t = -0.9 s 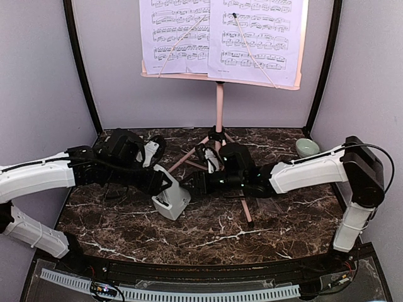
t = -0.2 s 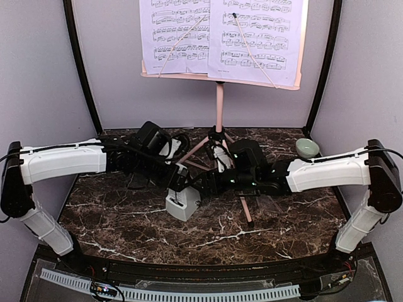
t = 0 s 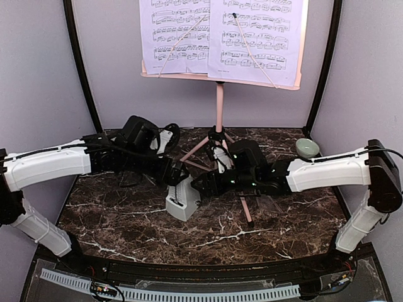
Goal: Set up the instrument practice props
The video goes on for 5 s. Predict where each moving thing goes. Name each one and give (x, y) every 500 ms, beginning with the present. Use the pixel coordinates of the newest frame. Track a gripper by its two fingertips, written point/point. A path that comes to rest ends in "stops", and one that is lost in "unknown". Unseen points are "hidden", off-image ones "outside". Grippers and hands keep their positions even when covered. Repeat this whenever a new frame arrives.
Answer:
robot's left gripper: (165, 164)/(188, 174) (144, 177)/(165, 185) (151, 174)/(171, 181) (155, 173)/(174, 180) (158, 173)/(177, 181) (160, 173)/(178, 182) (160, 173)/(179, 182) (160, 172)/(179, 181) (159, 172)/(179, 180) (164, 170)/(183, 179) (147, 172)/(168, 181)
robot's right gripper: (192, 185)/(206, 179) (185, 163)/(198, 160) (180, 162)/(191, 160) (178, 167)/(189, 165) (178, 168)/(189, 165) (178, 168)/(188, 166) (178, 169)/(187, 167) stops

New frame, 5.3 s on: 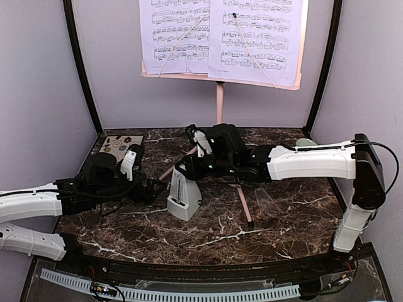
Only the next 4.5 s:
robot's left gripper: (146, 176)/(166, 185) (157, 182)/(176, 189) (157, 178)/(176, 183) (146, 174)/(166, 175) (121, 174)/(139, 167) (118, 175)/(135, 167) (121, 158)/(139, 151) (120, 149)/(138, 142) (113, 165)/(133, 160) (110, 183)/(130, 176)
robot's right gripper: (176, 167)/(184, 165) (176, 167)/(184, 165) (176, 167)/(184, 165) (176, 167)/(184, 165) (176, 167)/(184, 165) (170, 161)/(184, 156) (170, 148)/(191, 141) (219, 156)/(241, 153) (265, 162)/(286, 167) (271, 177)/(291, 184)

